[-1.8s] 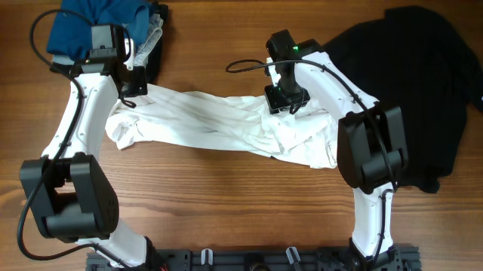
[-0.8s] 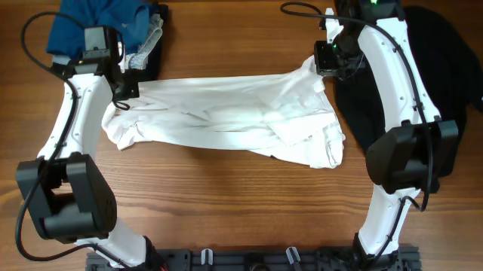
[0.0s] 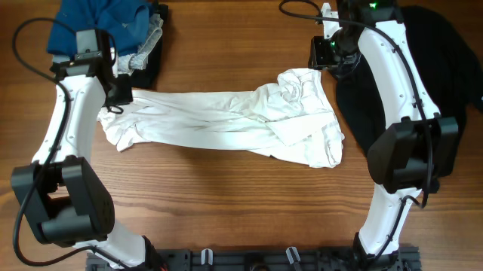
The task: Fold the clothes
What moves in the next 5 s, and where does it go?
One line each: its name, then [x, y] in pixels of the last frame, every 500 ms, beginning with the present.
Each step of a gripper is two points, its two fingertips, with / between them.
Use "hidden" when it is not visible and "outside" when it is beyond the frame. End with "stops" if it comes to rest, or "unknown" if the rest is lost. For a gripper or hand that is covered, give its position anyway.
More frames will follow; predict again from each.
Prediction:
white t-shirt with black print: [233, 121] [232, 121] [227, 118] [226, 117] [226, 117] [228, 118] [235, 120] [243, 120] [246, 120] [246, 120] [252, 118]
robot's left gripper: [108, 98]/[123, 97] [117, 89]/[117, 89] [112, 102]/[112, 102] [94, 113]/[131, 104] [96, 119]/[126, 106] [114, 119]/[115, 118] [161, 100]/[162, 100] [205, 99]/[224, 104] [193, 104]/[224, 108] [196, 104]/[228, 109] [196, 104]/[228, 109]
robot's right gripper: [310, 65]/[324, 64] [310, 65]/[324, 64] [310, 66]/[324, 66] [308, 67]/[325, 66] [300, 71]/[320, 69] [300, 71]/[320, 69] [300, 69]/[320, 68] [300, 70]/[320, 68] [299, 81]/[318, 80] [285, 111]/[310, 113] [284, 115]/[299, 115]

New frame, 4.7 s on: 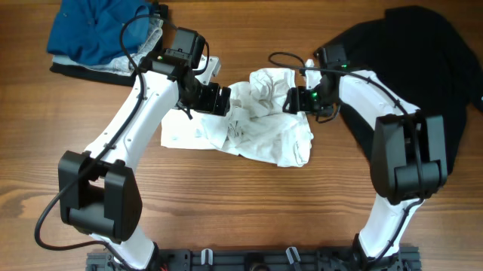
white t-shirt with black print: [246, 120] [256, 117] [265, 113] [266, 112] [243, 119] [235, 122] [235, 120] [235, 120] [235, 120] [227, 123] [227, 126]
robot's left gripper: [196, 104]/[228, 109] [196, 104]/[228, 109] [166, 99]/[201, 100] [159, 98]/[195, 98] [143, 95]/[178, 93] [124, 94]/[160, 88] [124, 90]/[160, 84] [121, 88]/[156, 81] [119, 88]/[155, 81] [111, 90]/[146, 81] [111, 89]/[146, 80]
robot's right gripper: [285, 110]/[306, 112] [290, 115]/[291, 115] [330, 117]/[331, 117] [275, 79]/[275, 79] [201, 117]/[201, 117] [219, 91]/[253, 81] [243, 107]/[250, 103] [229, 127]/[246, 112] [238, 115]/[238, 115] [186, 157]/[186, 157] [220, 85]/[246, 68]

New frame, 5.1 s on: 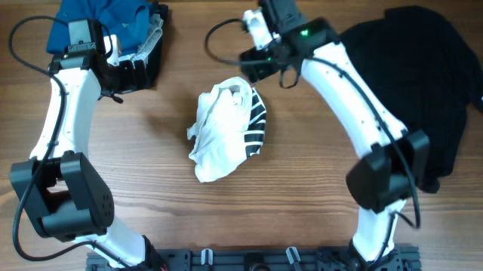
white t-shirt with black print: [227, 127] [227, 127] [227, 127] [227, 126] [222, 126] [223, 125] [224, 125] [224, 125] [225, 124] [214, 103] [200, 76]
robot's left gripper: [111, 88]/[146, 80] [111, 88]/[146, 80] [111, 88]/[146, 80] [111, 88]/[146, 80] [111, 89]/[146, 80] [131, 88]/[164, 81] [132, 88]/[165, 81] [154, 101]/[183, 96] [193, 128]/[214, 124] [230, 130]/[231, 130] [197, 71]/[198, 71]
robot's right gripper: [242, 71]/[266, 59] [238, 83]/[257, 74] [234, 84]/[251, 74] [214, 80]/[214, 80] [182, 84]/[201, 77] [238, 97]/[248, 93] [248, 120]/[248, 119] [238, 84]/[268, 70] [288, 67]/[322, 62] stops

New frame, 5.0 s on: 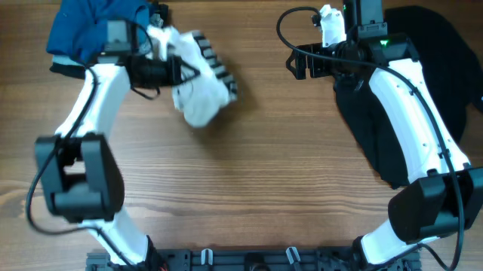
white t-shirt with black print: [200, 76] [165, 33] [125, 25] [92, 20] [92, 20] [92, 20] [94, 23] [91, 24] stops
robot's left gripper: [197, 71]/[198, 71] outside [100, 38]/[103, 18] [94, 61]/[116, 40] [84, 62]/[113, 45] [76, 48]/[109, 37] outside [79, 25]/[112, 21] [41, 23]/[86, 14] [44, 84]/[98, 74] [53, 67]/[109, 67]
robot's right gripper: [288, 64]/[322, 59] [289, 64]/[323, 58] [289, 63]/[323, 58] [289, 63]/[323, 57] [288, 59]/[322, 53] [287, 46]/[321, 39] [287, 36]/[321, 28] [287, 39]/[321, 31] outside [335, 4]/outside [334, 5]/outside

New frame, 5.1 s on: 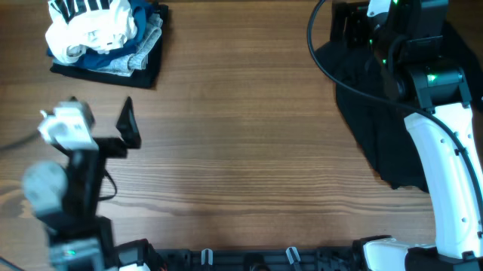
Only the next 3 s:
robot's left gripper: [75, 95]/[126, 95] [105, 143]/[145, 138] [115, 145]/[155, 143] stops
robot's right gripper: [334, 5]/outside [334, 5]/outside [334, 5]/outside [336, 13]/[385, 6] [336, 46]/[385, 39] [339, 137]/[378, 134] [341, 139]/[381, 136]

